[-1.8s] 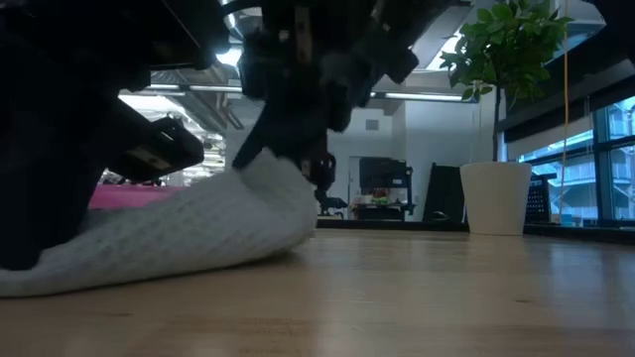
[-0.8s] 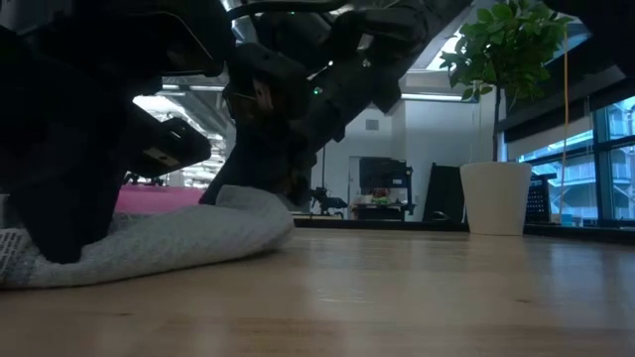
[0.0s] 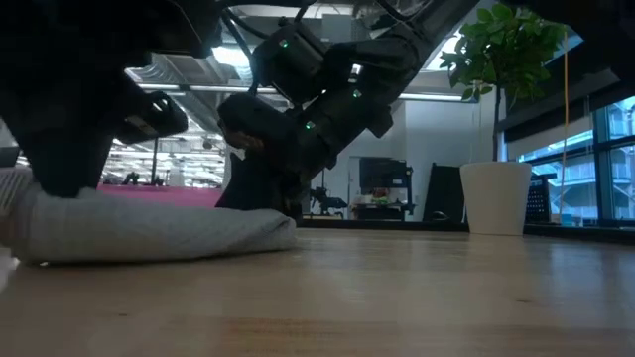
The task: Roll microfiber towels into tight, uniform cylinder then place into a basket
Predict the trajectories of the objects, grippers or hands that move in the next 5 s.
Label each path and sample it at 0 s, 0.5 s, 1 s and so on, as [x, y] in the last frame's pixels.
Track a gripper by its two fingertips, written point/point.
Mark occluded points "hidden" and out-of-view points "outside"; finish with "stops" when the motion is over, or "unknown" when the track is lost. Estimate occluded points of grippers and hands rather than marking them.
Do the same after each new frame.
white microfiber towel: [139, 228] [153, 218] [169, 208] [178, 208] [185, 208] stops
robot's left gripper: [31, 190]/[31, 190] [86, 181]/[86, 181] [136, 147]/[136, 147] [155, 186]/[155, 186] [146, 230]/[146, 230] [143, 233]/[143, 233] [132, 233]/[132, 233] stops
robot's right gripper: [212, 239]/[212, 239] [218, 241]/[219, 241] [223, 246]/[223, 246] [221, 248]/[221, 248] [221, 248]/[221, 248] [215, 235]/[220, 242] [222, 221]/[228, 228] [234, 166]/[239, 172] [265, 94]/[266, 102] [341, 68]/[338, 75] outside/[362, 9]

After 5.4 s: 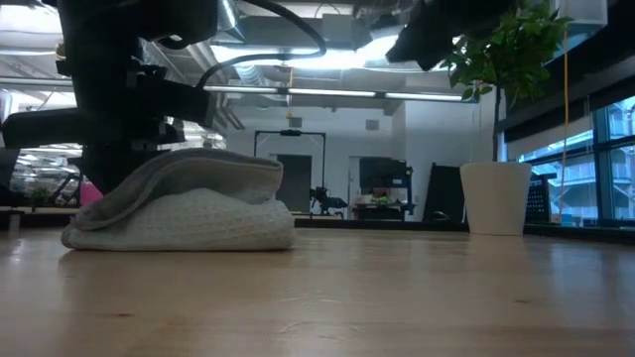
white microfiber towel: [186, 204] [186, 204] [186, 204] [187, 205] [187, 205] [180, 214] [179, 216] [177, 217] [170, 221] [172, 222] [181, 219]
robot's left gripper: [136, 227]/[136, 227] [137, 227]/[137, 227] [139, 226]/[139, 226] [143, 225]/[142, 226] [152, 212]/[135, 220] [163, 168]/[132, 173] [202, 140]/[176, 121] [213, 201]/[187, 195] [197, 244]/[173, 253] [199, 245]/[179, 255] [199, 245]/[189, 253]
robot's right gripper: [392, 40]/[383, 53] [396, 59]/[386, 70] stops

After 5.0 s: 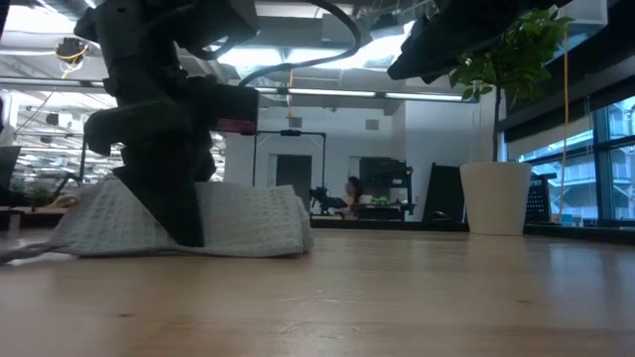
white microfiber towel: [181, 219] [177, 215] [184, 146] [190, 134] [181, 152] [173, 175] [173, 183] [174, 188] [174, 189] [175, 196] [176, 206]
robot's left gripper: [199, 245]/[189, 253] [190, 242]/[188, 243] [193, 169]/[191, 169] [200, 141]/[199, 142] [184, 159]/[183, 159] [177, 197]/[176, 198] [182, 205]/[181, 205] [187, 204]/[186, 205] [189, 205]/[187, 205] [191, 204]/[183, 206] [193, 196]/[179, 200]
robot's right gripper: [394, 57]/[385, 68] [395, 57]/[385, 68] [395, 58]/[385, 69] [347, 20]/[342, 28] [332, 36]/[330, 41] [330, 46]/[329, 50] stops

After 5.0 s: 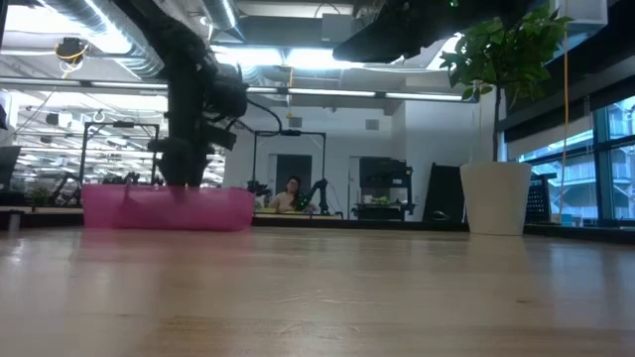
robot's left gripper: [193, 196]/[179, 200] [209, 131]/[205, 125] [206, 67]/[192, 46] [208, 49]/[184, 20] [202, 66]/[169, 39] [184, 87]/[152, 64] [175, 101]/[139, 82] [171, 105]/[129, 88] stops
robot's right gripper: [330, 50]/[329, 53] [330, 50]/[329, 53] [330, 50]/[329, 53] [334, 43]/[333, 47] outside [508, 13]/[495, 21] [510, 58]/[499, 65] [516, 64]/[504, 71] [516, 67]/[504, 73] [517, 80]/[505, 85] [517, 80]/[505, 85]

